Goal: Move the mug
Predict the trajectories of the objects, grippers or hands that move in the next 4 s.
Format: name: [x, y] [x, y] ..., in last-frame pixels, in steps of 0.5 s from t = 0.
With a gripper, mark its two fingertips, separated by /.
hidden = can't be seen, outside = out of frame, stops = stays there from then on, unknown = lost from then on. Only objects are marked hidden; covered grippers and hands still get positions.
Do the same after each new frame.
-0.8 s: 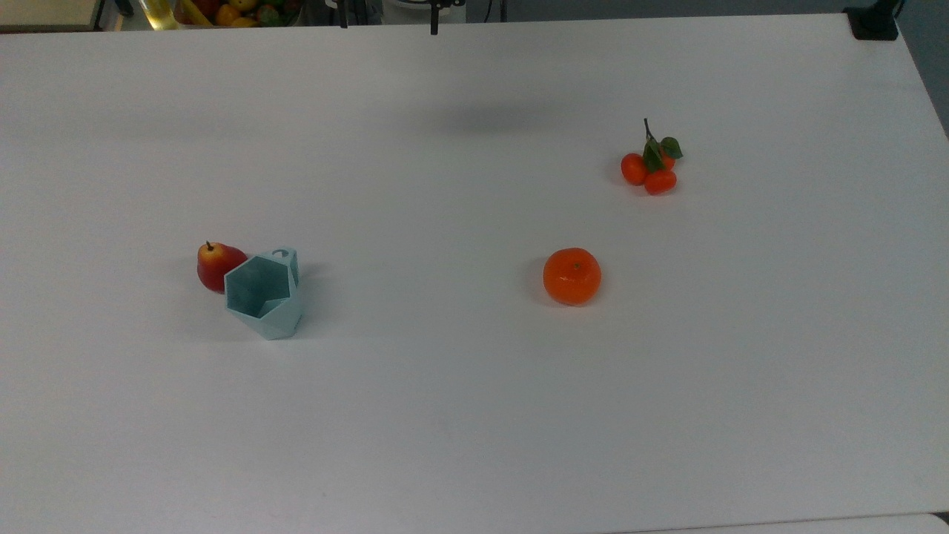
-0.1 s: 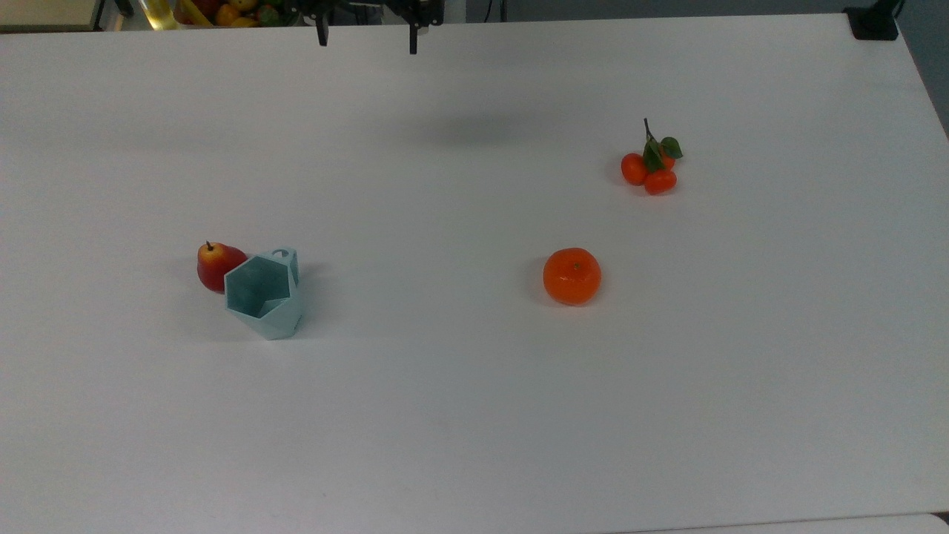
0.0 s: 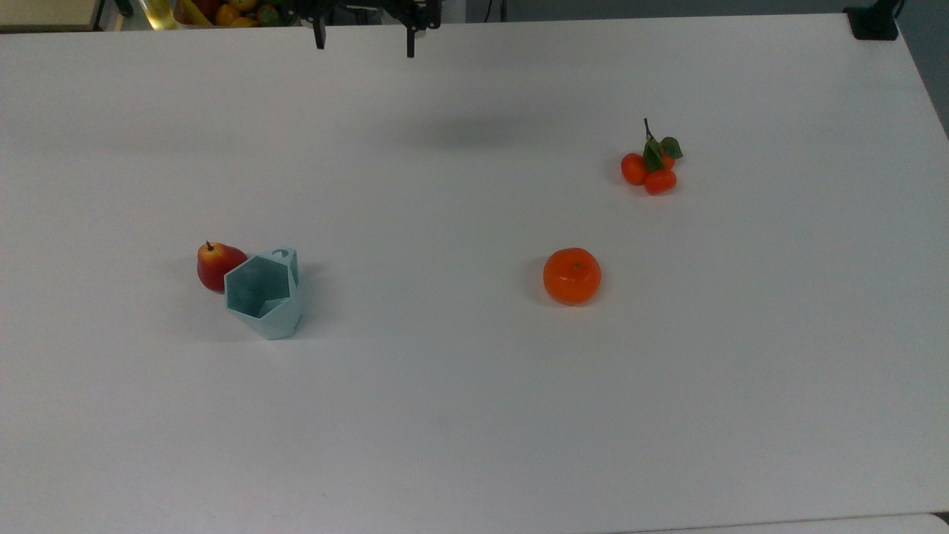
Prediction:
light blue hexagonal mug: [265, 294] [265, 294] [265, 294] [265, 294] [273, 301] [352, 252] [410, 209] [414, 200] [414, 200]
gripper: [323, 47]/[404, 54] [277, 148]/[349, 163] [270, 240]/[331, 261] [271, 267]/[306, 280] [285, 273]/[300, 278] [361, 234]/[377, 238] [418, 176]/[434, 179] [389, 139]/[448, 153] [364, 67]/[438, 85]

